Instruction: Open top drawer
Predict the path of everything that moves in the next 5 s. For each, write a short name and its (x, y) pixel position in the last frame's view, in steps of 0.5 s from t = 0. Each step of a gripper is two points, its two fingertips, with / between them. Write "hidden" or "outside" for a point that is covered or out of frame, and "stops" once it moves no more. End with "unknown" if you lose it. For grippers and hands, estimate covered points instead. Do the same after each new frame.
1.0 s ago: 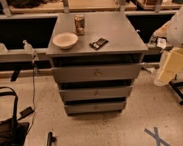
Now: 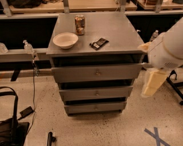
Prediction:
white gripper with yellow fingers: (138, 48)/(145, 96) (135, 53)/(143, 98) (132, 59)/(140, 101) (128, 63)/(136, 102) (123, 65)/(130, 100) (119, 64)/(124, 96) (117, 61)/(121, 90) (116, 60)/(120, 87) (115, 61)/(119, 87) (116, 64)/(121, 92) (116, 68)/(124, 97)

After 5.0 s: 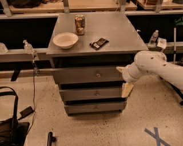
gray drawer with round knob: (97, 71) (97, 71) (97, 71) (97, 71) (97, 71) (97, 73) (98, 74) (98, 77) (99, 81) (100, 86) (100, 88)
white gripper with yellow fingers: (116, 68)/(124, 97) (116, 67)/(124, 96) (115, 66)/(123, 94) (113, 65)/(121, 90) (112, 64)/(119, 86) (112, 67)/(120, 88) (113, 71)/(120, 90) (115, 76)/(122, 94) (119, 83)/(126, 100) (124, 92)/(131, 107) (126, 82)/(136, 107)

